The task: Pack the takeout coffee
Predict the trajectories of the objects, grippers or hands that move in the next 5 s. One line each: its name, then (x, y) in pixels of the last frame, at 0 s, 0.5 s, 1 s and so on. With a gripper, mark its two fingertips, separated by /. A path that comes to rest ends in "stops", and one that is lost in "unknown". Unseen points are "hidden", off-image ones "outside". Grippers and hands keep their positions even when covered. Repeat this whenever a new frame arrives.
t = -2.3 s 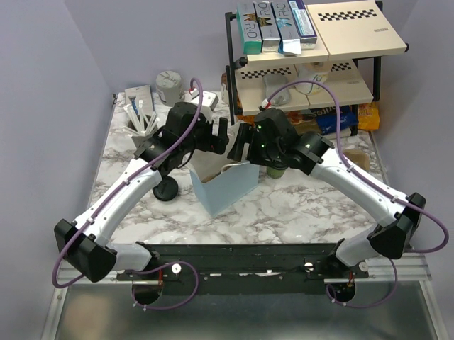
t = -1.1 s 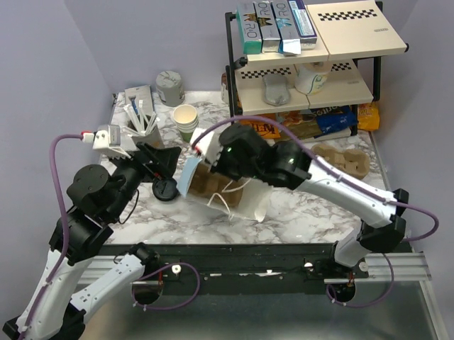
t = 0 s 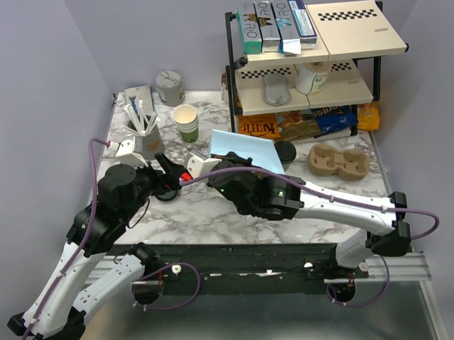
light blue paper bag: (243, 169) (238, 187) (233, 192) (216, 182) (251, 180) (239, 187) (239, 176) (240, 174) (238, 175) (234, 173) (235, 172)
brown cardboard cup carrier: hidden hidden hidden hidden hidden (233, 193) (237, 183) (238, 181) (236, 177) (228, 167) (223, 164)
robot's left gripper: (164, 170)/(187, 167) (165, 176)/(187, 172) (175, 187)/(196, 185) (147, 174)/(168, 164) (145, 166)/(167, 155) (187, 158)/(209, 157) (192, 163)/(212, 165) (214, 179)/(237, 183) (216, 169)/(216, 169) (209, 169)/(209, 169) (214, 151)/(214, 151)
robot's right gripper: (230, 152)/(230, 152) (222, 174)/(222, 174) (216, 189)/(216, 189) (220, 153)/(220, 153) (259, 172)/(259, 172) (255, 161)/(255, 161) (256, 158)/(256, 158) (258, 157)/(258, 157) (257, 160)/(257, 160) (253, 160)/(253, 160) (258, 155)/(258, 155)

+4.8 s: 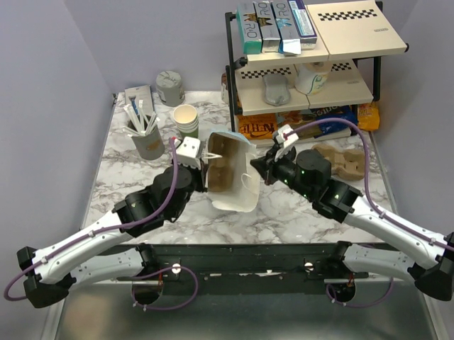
light blue paper bag: (232, 171) (240, 176) (239, 190) (238, 193) (242, 193) (240, 186) (240, 187) (247, 173) (234, 179) stops
brown cardboard cup carrier: (223, 164) hidden hidden (235, 180) (234, 180) (236, 176) (238, 175) (244, 182) (237, 186) (232, 186) (233, 184)
robot's left gripper: (207, 164)/(207, 164) (228, 157)/(228, 157) (236, 168)/(236, 168) (240, 171)/(240, 171) (239, 170)/(239, 170) (233, 162)/(233, 162) (236, 164)/(236, 164) (231, 154)/(231, 154) (210, 162)/(210, 162) (209, 162)/(209, 162) (208, 165)/(212, 161)
robot's right gripper: (253, 160)/(253, 160) (269, 181)/(269, 181) (268, 187)/(286, 188) (275, 177)/(296, 169) (270, 164)/(272, 163) (265, 168)/(265, 168) (265, 172)/(272, 168) (266, 153)/(289, 146) (263, 143)/(287, 137) (276, 136)/(302, 136) (269, 148)/(293, 146)

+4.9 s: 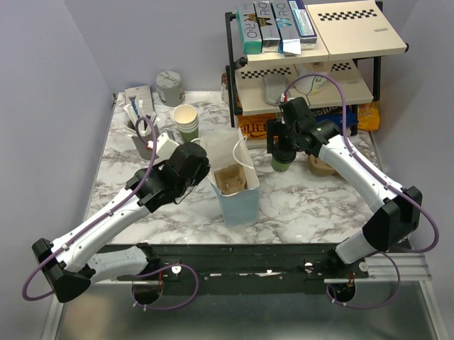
light blue paper bag: (232, 178) (238, 176) (240, 176) (239, 175) (233, 171) (221, 173) (218, 170) stops
brown cardboard cup carrier: (232, 184) (236, 183) (237, 182) (237, 181) (231, 178) (219, 178) hidden hidden hidden hidden hidden
robot's left gripper: (207, 164)/(207, 164) (194, 165)/(216, 152) (184, 101)/(212, 110) (220, 118)/(230, 131) (210, 139)/(210, 139) (196, 141)/(200, 143) (178, 126)/(204, 134) (154, 132)/(183, 133) (152, 142)/(180, 142) (150, 143)/(179, 142) (146, 144)/(175, 143)
robot's right gripper: (270, 148)/(293, 146) (271, 149)/(294, 146) (275, 154)/(298, 149) (277, 161)/(299, 155) (273, 157)/(295, 150) (265, 149)/(282, 145) (268, 149)/(282, 147) (271, 150)/(281, 149) (271, 149)/(279, 148) (273, 151)/(279, 150) (276, 151)/(279, 151)

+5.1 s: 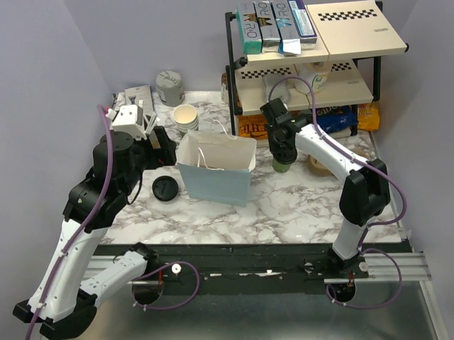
light blue paper bag: (217, 169) (217, 169) (217, 169) (217, 169) (217, 169) (217, 169) (216, 168) (217, 168) (235, 171) (249, 180) (254, 181)
green coffee cup with black lid: (283, 157) (281, 149) (268, 122) (230, 115) (216, 134) (218, 144) (222, 147) (225, 147) (233, 152) (243, 155) (247, 155)
robot's left gripper: (145, 144)/(174, 142) (136, 156)/(163, 147) (146, 166)/(170, 154) (154, 161)/(178, 149) (143, 166)/(167, 153) (166, 155)/(186, 145) (180, 148)/(194, 146) (189, 149)/(191, 149) (213, 158)/(213, 158) (224, 162)/(224, 162) (223, 156)/(229, 160)
robot's right gripper: (276, 151)/(279, 151) (277, 146)/(280, 145) (280, 131)/(282, 128) (242, 130)/(242, 126) (229, 147)/(227, 144) (229, 153)/(228, 150) (233, 157)/(231, 154) (235, 157)/(234, 154) (245, 162)/(243, 159) (255, 166)/(253, 163) (258, 163)/(256, 161)

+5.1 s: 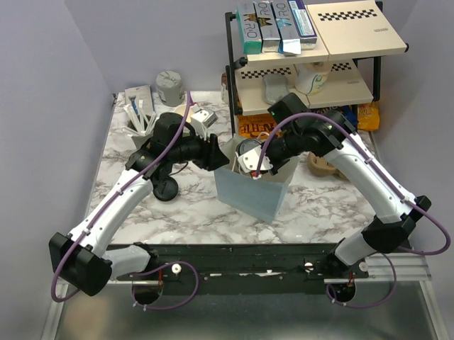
green coffee cup with black lid: (248, 154) (245, 154) (243, 155) (242, 159) (238, 163) hidden hidden hidden hidden hidden hidden
robot's left gripper: (222, 155)/(230, 160) (211, 147)/(227, 156) (204, 147)/(223, 155) stops
robot's right gripper: (258, 163)/(256, 160) (256, 159)/(254, 156) (253, 166)/(251, 163) (251, 168)/(250, 165) (249, 170)/(247, 168) (246, 176)/(244, 174) (247, 179)/(245, 176) (246, 183)/(244, 181) (247, 187)/(245, 185) (247, 188)/(245, 185) (249, 190)/(243, 184)

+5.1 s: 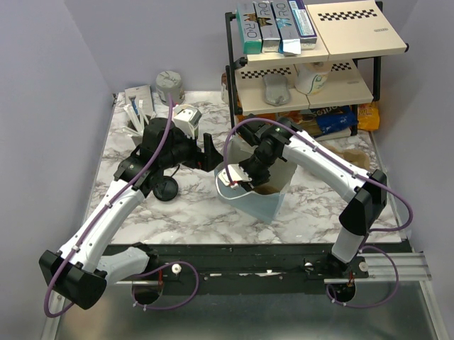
robot's left gripper: (203, 150)/(223, 157) (203, 150)/(223, 157) (203, 151)/(223, 157) (202, 150)/(223, 156) (183, 139)/(207, 138) (143, 132)/(164, 118) (136, 139)/(154, 127) (141, 138)/(153, 130) (145, 131)/(146, 131) (142, 121)/(142, 121) (130, 101)/(130, 101)
robot's right gripper: (250, 191)/(243, 183) (249, 187)/(240, 177) (250, 178)/(241, 166) (247, 165)/(240, 151) (245, 122)/(258, 89) (319, 110)/(351, 109) (322, 131)/(353, 134) (323, 133)/(354, 135) (322, 133)/(352, 135) (322, 133)/(353, 135) (325, 133)/(356, 135)

